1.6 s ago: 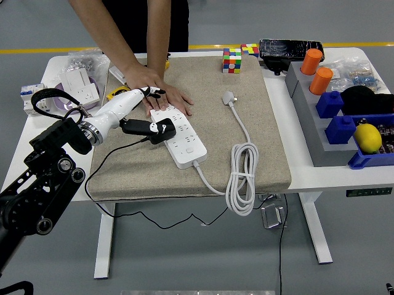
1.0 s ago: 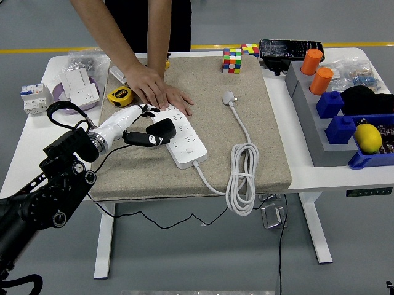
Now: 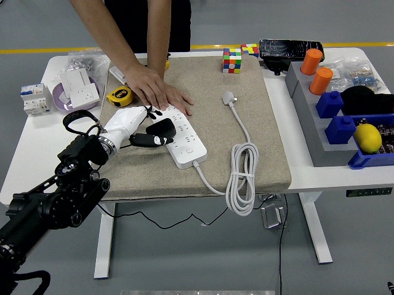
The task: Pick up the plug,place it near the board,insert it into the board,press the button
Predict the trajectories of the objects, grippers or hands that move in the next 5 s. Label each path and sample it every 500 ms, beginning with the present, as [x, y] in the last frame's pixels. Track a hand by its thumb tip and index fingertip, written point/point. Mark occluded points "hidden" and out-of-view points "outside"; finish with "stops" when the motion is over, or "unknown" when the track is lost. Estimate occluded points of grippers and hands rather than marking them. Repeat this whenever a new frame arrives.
black power adapter plug: [161, 131] [161, 131] [161, 131] [161, 131] [161, 131] [162, 130] [161, 130] [158, 124] [147, 109] [126, 118] [129, 133]
left robot hand: [172, 140]/[161, 114] [171, 142]/[160, 118] [169, 143]/[158, 122] [168, 145]/[156, 123] [166, 143]/[155, 124] [167, 136]/[155, 122] [168, 135]/[155, 122] [166, 129]/[151, 118] [154, 113]/[139, 105] [132, 124]/[117, 114] [137, 138]/[120, 129]

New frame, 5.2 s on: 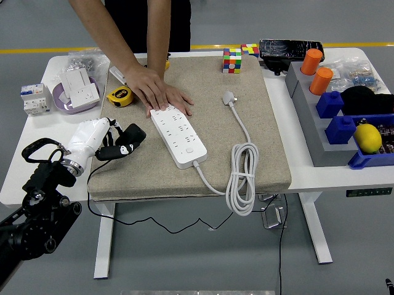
black power adapter plug: [130, 139] [131, 149] [132, 151] stops
left robot hand: [139, 144]/[122, 135] [139, 155]/[122, 144] [138, 156]/[126, 134] [103, 124]/[90, 102] [31, 109]/[22, 89] [6, 105]/[5, 87] [42, 99]/[29, 90] [67, 108]/[50, 101] [72, 112]/[56, 104] [66, 111]/[50, 104] [59, 113]/[44, 106]

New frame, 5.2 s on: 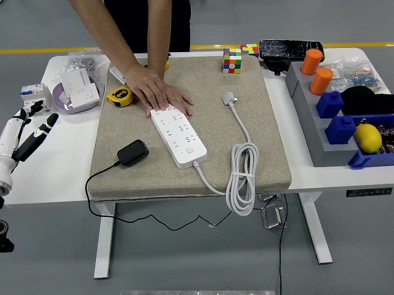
left robot hand: [57, 114]/[42, 108] [55, 114]/[40, 108] [52, 113]/[39, 109] [73, 106]/[60, 101] [82, 97]/[71, 92] [76, 96]/[63, 88] [79, 101]/[63, 92] [84, 113]/[62, 87] [86, 109]/[63, 79] [118, 138]/[99, 96] [143, 154]/[129, 114]
right robot hand: outside outside outside outside [385, 281]/[393, 292] [380, 280]/[392, 292] [382, 279]/[393, 292] [380, 283]/[392, 294] [379, 277]/[392, 290] [384, 277]/[393, 290] [378, 273]/[391, 289]

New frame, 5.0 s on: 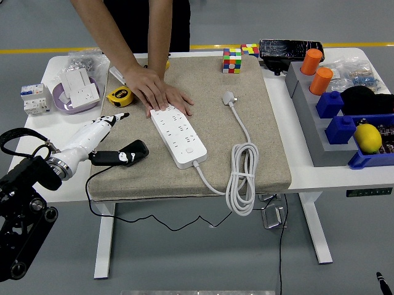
black power adapter plug: [133, 152] [133, 152] [133, 152] [133, 152] [133, 152] [133, 152] [132, 151] [132, 150] [132, 143] [147, 126] [162, 124]
left robot hand: [143, 154]/[129, 114] [143, 160]/[129, 122] [152, 163]/[140, 122] [152, 167]/[142, 129] [146, 164]/[135, 135] [142, 165]/[132, 142] [139, 163]/[129, 142] [139, 161]/[128, 142] [139, 154]/[128, 135] [152, 138]/[143, 117] [167, 137]/[160, 115]

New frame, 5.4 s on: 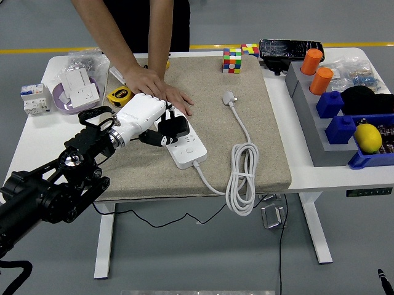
black power adapter plug: [174, 127] [163, 126] [163, 130] [162, 129] [160, 128] [160, 130] [159, 132] [158, 133] stops
left robot hand: [177, 140]/[172, 117] [166, 138]/[161, 116] [166, 142]/[162, 120] [165, 141]/[161, 119] [163, 141]/[160, 119] [163, 142]/[159, 120] [163, 143]/[159, 122] [162, 145]/[158, 123] [161, 146]/[158, 122] [163, 147]/[164, 118] [166, 141]/[166, 107]

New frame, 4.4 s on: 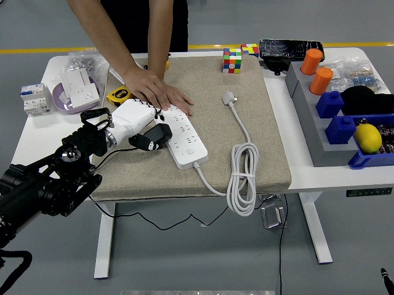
left robot hand: [163, 147]/[164, 119] [165, 145]/[166, 111] [171, 126]/[166, 90] [168, 111]/[156, 77] [148, 75]/[148, 66] [148, 116]/[152, 109] [151, 132]/[150, 128] [156, 140]/[154, 130] [165, 141]/[160, 132] [168, 138]/[159, 128] [170, 136]/[161, 125]

